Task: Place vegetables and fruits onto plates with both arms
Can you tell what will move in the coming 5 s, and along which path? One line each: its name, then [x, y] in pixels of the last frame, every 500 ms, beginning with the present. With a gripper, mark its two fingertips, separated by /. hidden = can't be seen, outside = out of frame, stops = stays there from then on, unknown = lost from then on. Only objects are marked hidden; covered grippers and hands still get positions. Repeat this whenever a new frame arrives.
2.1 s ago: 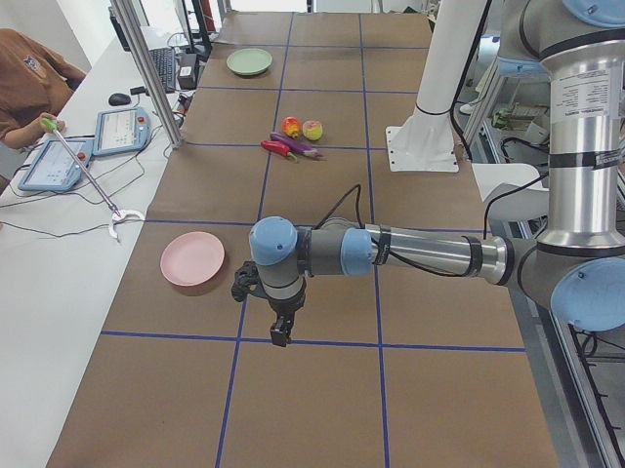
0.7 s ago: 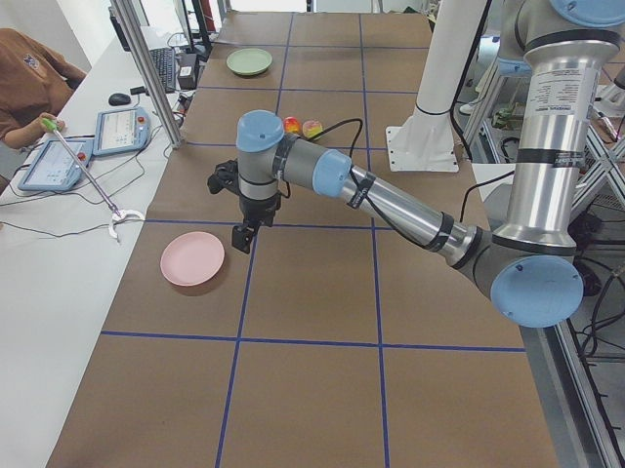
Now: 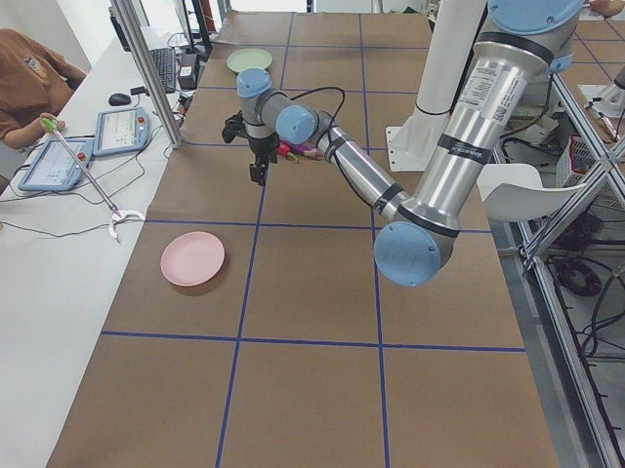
red chili pepper: [278, 149] [278, 149] [278, 149] [278, 149] [278, 149] [278, 149] [279, 149] [279, 149] [280, 148] [265, 144] [240, 156]
robot's left gripper: [261, 186]/[273, 165] [264, 154]/[270, 136] [257, 144]/[260, 127] [256, 146]/[258, 131] [259, 153]/[262, 138] [264, 154]/[266, 142] [267, 154]/[269, 142] [269, 155]/[271, 144] [268, 153]/[270, 147] [252, 148]/[253, 143] [226, 149]/[227, 145]
robot's right gripper: [311, 16]/[310, 10] [310, 15]/[309, 9] [310, 18]/[309, 12] [310, 20]/[309, 14] [306, 20]/[306, 14] [306, 20]/[305, 14] [306, 20]/[305, 14] [306, 20]/[305, 14] [305, 20]/[305, 14] [301, 18]/[301, 13] [290, 23]/[290, 18]

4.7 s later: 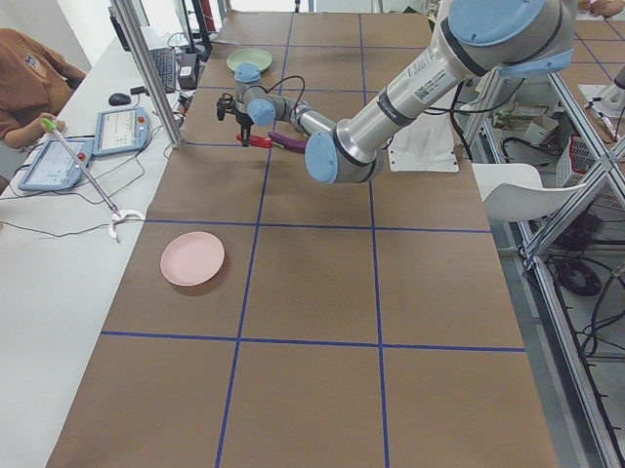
red chili pepper: [258, 141] [229, 166] [201, 190] [181, 209] [177, 222] [173, 235] [171, 241] [172, 246] [179, 251] [187, 256] [188, 262]
red-orange pomegranate: hidden hidden hidden [298, 118] [298, 118] [298, 118] [298, 118] [296, 116] [290, 110] [284, 103] [270, 85]
robot's left gripper: [243, 147]/[244, 142] [212, 155]/[213, 151] [175, 191]/[177, 186] [162, 222]/[164, 217] [154, 236]/[157, 231] [151, 244]/[154, 239] [150, 249]/[152, 244] [149, 251]/[152, 246] [154, 256]/[157, 252] [167, 262]/[170, 257] [168, 269]/[173, 263]
robot's right gripper: [298, 17]/[298, 13] [284, 30]/[285, 26] [279, 60]/[282, 54] [279, 89]/[283, 81] [283, 112]/[286, 101] [290, 121]/[293, 109] [294, 125]/[296, 112] [296, 127]/[299, 114] [295, 125]/[297, 115] [281, 110]/[284, 101] [268, 94]/[272, 86]

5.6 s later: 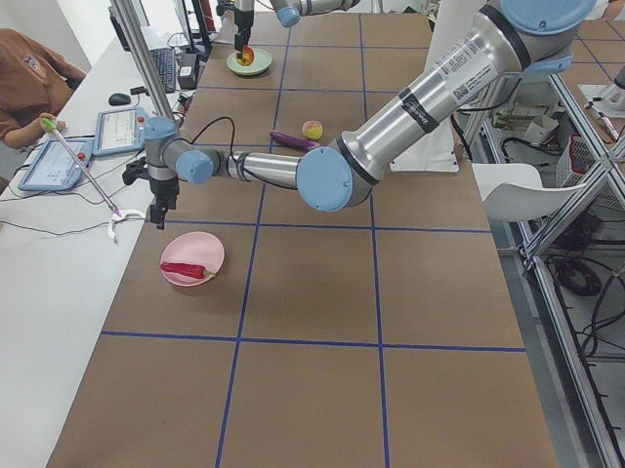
purple eggplant: [295, 143] hidden hidden [295, 143] [295, 143] [296, 143] [295, 141] [293, 138] [288, 136] [258, 137] [228, 137]
red-orange pomegranate: [245, 56] [239, 45] [237, 41] [240, 44] [245, 50] [250, 55] [252, 58] stops
robot's left gripper: [161, 232]/[173, 214] [206, 166]/[211, 148] [252, 139]/[254, 123] [273, 139]/[276, 123] [278, 142]/[281, 127] [280, 143]/[283, 129] [282, 146]/[285, 132] [284, 146]/[286, 136] [273, 136]/[274, 129] [248, 131]/[250, 125] [218, 139]/[220, 133]
robot's right gripper: [243, 63]/[248, 56] [234, 46]/[238, 38] [235, 44]/[237, 36] [240, 52]/[242, 44] [246, 59]/[247, 51] [250, 63]/[251, 55] [252, 66]/[253, 56] [248, 62]/[250, 52] [243, 50]/[246, 41] [247, 55]/[252, 48] [265, 85]/[271, 77]

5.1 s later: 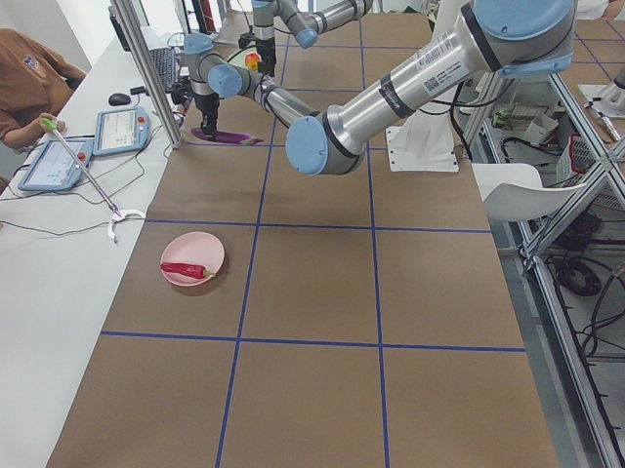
purple eggplant: [225, 137] [200, 163] [181, 185] [173, 199] [173, 201] [173, 202] [173, 204] [179, 227] [182, 243] [186, 258] [186, 258]
yellow-pink peach: hidden hidden hidden hidden hidden hidden hidden [293, 100] [281, 87] [268, 71] [259, 52]
robot's left gripper: [213, 142]/[215, 135] [179, 170]/[183, 164] [161, 194]/[165, 187] [156, 202]/[161, 196] [155, 205]/[160, 199] [156, 207]/[160, 201] [156, 208]/[160, 202] [161, 228]/[166, 223] [172, 248]/[177, 242] [161, 248]/[177, 237] [164, 222]/[181, 209]
robot's right gripper: [267, 89]/[273, 80] [282, 112]/[288, 102] [295, 126]/[302, 116] [302, 132]/[309, 121] [305, 133]/[312, 120] [312, 138]/[318, 125] [311, 135]/[315, 125] [295, 113]/[301, 104] [279, 94]/[287, 87] [267, 80]/[275, 74] [252, 53]/[258, 46]

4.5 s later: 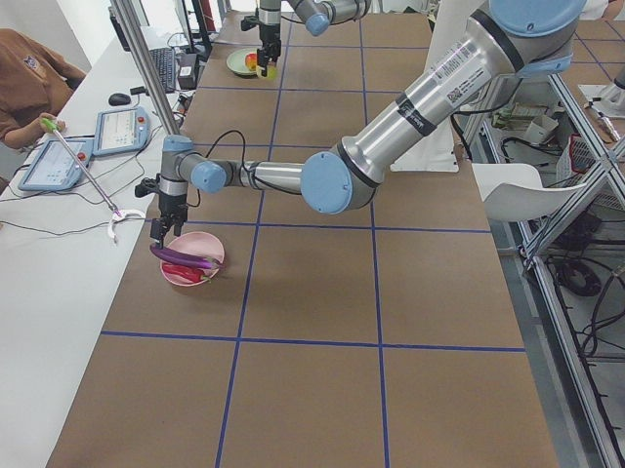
yellow-pink peach: [268, 71] [259, 52] [251, 33] [243, 14] [244, 26] [245, 36] [246, 43] [246, 50] stops
robot's left gripper: [161, 248]/[177, 237] [164, 222]/[181, 209] [182, 189]/[195, 174] [206, 169]/[217, 152] [247, 186]/[258, 167] [261, 209]/[275, 189] [264, 216]/[278, 196] [264, 217]/[278, 196] [264, 218]/[278, 197] [261, 226]/[274, 203] [264, 257]/[274, 229]
robot's right gripper: [267, 80]/[275, 74] [252, 53]/[258, 46] [251, 31]/[252, 22] [249, 25]/[248, 16] [251, 35]/[249, 27] [252, 51]/[250, 42] [252, 58]/[250, 48] [247, 48]/[245, 38] [253, 20]/[252, 10] [274, 8]/outside [293, 12]/[293, 6]

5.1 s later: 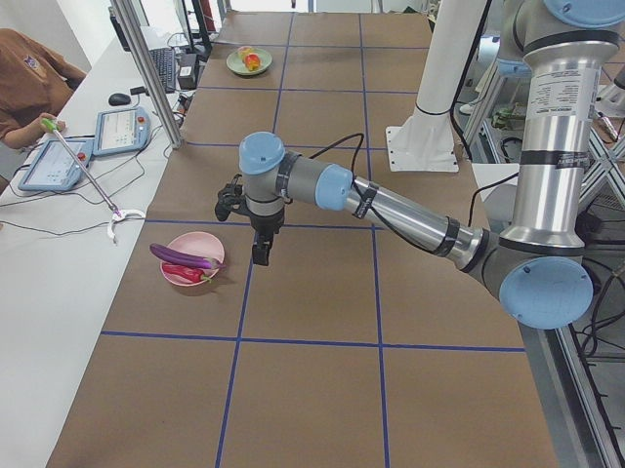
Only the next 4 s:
robot's left gripper: [264, 263]/[274, 234] [264, 313]/[276, 281] [265, 337]/[275, 302] stops
robot's right gripper: [295, 12]/[294, 7] [304, 16]/[304, 10] [303, 13]/[304, 8] [305, 8]/[307, 3] stops

